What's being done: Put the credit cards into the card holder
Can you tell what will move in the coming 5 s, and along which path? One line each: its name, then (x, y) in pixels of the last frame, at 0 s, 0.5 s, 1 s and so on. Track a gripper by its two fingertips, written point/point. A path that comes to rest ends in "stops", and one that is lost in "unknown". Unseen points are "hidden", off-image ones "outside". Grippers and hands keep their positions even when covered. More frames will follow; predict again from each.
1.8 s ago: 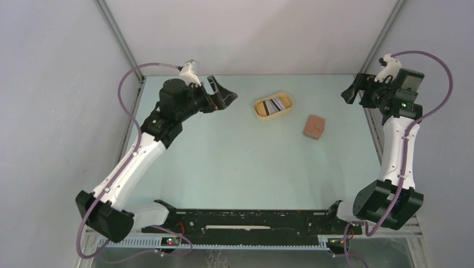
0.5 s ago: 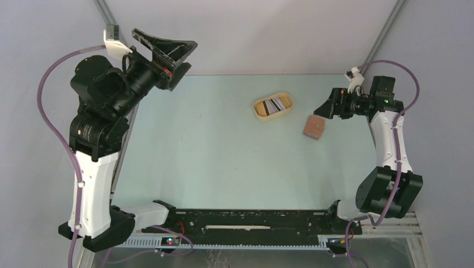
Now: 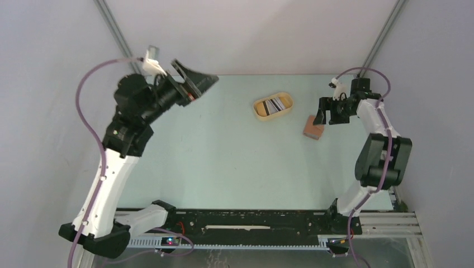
brown leather card holder: (314, 127) (313, 128) (300, 139) (274, 165) (270, 170) stops
robot's left gripper: (204, 84)/(217, 76) (204, 110)/(219, 103) (212, 124)/(226, 120) (223, 142)/(233, 141) (239, 154)/(245, 150) (246, 166)/(250, 162) (251, 171)/(256, 166) (258, 171)/(264, 166) (259, 170)/(262, 168) (259, 170)/(260, 168) (254, 165)/(258, 163)
robot's right gripper: (315, 124)/(329, 123) (318, 114)/(328, 116) (311, 130)/(313, 130) (271, 158)/(277, 155) (275, 159)/(276, 149) (273, 171)/(270, 161) (272, 171)/(269, 163) (271, 169)/(269, 166) (271, 168)/(270, 166) (276, 165)/(276, 165) (287, 160)/(287, 157)

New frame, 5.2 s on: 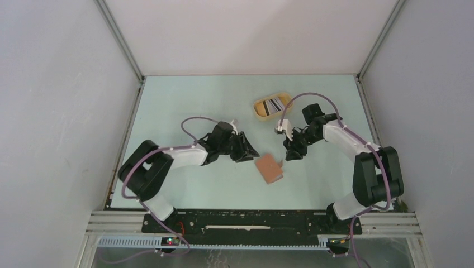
brown leather card holder: (269, 169) (269, 169) (270, 166) (275, 156) (271, 158) (270, 160) (271, 159) (270, 161) stops
robot's left gripper: (253, 158)/(258, 155) (239, 146)/(247, 143) (240, 151)/(247, 147) (241, 152)/(248, 148) (241, 153)/(248, 149) (249, 154)/(254, 150) (257, 155)/(258, 154) (256, 163)/(256, 163) (254, 167)/(255, 166) stops
robot's right gripper: (286, 159)/(286, 154) (273, 158)/(276, 156) (271, 163)/(272, 163) (277, 147)/(277, 147) (257, 166)/(261, 163) (255, 167)/(258, 166) (259, 164)/(261, 164) (264, 158)/(266, 158) (274, 152)/(279, 149) (264, 164)/(267, 162) (276, 153)/(281, 150)

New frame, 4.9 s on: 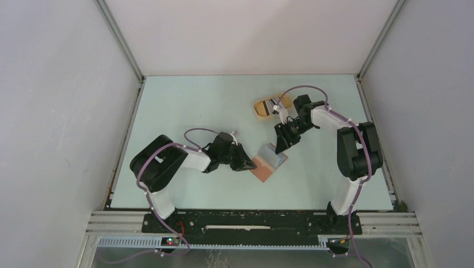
robot's left gripper: (255, 167)/(256, 167) (255, 167)/(256, 167) (256, 167)/(256, 166) (256, 167)/(256, 166) (255, 166)/(256, 166) (244, 165)/(245, 164) (252, 155)/(253, 155) (257, 164)/(257, 164) stops
robot's right gripper: (275, 153)/(280, 151) (276, 154)/(281, 151) (274, 158)/(278, 155) (270, 161)/(274, 158) (261, 168)/(264, 165) (260, 173)/(263, 171) (259, 171)/(263, 169) (262, 166)/(265, 165) (268, 114)/(278, 102) (269, 103)/(279, 101) (271, 100)/(283, 98)

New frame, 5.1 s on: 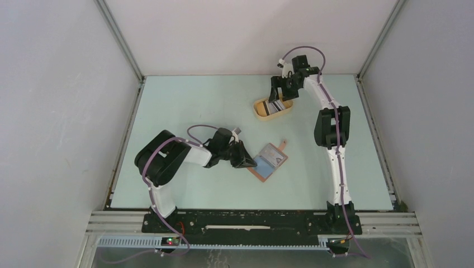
robot's right gripper: (270, 102)/(283, 100) (270, 103)/(283, 103) (268, 104)/(280, 104) (265, 104)/(273, 107) (262, 102)/(268, 107) (258, 108)/(265, 111) (256, 112)/(263, 115) (259, 110)/(266, 113) (263, 108)/(269, 111) (265, 108)/(271, 111) (267, 108)/(273, 110)

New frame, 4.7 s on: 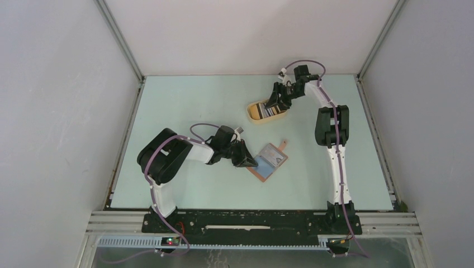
gold credit card with black stripe: (276, 109) (278, 109) (278, 109) (278, 109) (278, 107) (277, 104) (280, 99) (280, 118) (273, 145) (271, 158) (272, 160)
robot's right gripper: (267, 108)/(272, 110) (268, 107)/(274, 110) (270, 108)/(276, 110) (271, 108)/(276, 109) (274, 106)/(278, 107) (277, 106)/(277, 106) (285, 95)/(285, 95) (284, 119)/(284, 119) (271, 154)/(271, 154) (272, 156)/(272, 156) (275, 158)/(275, 158)

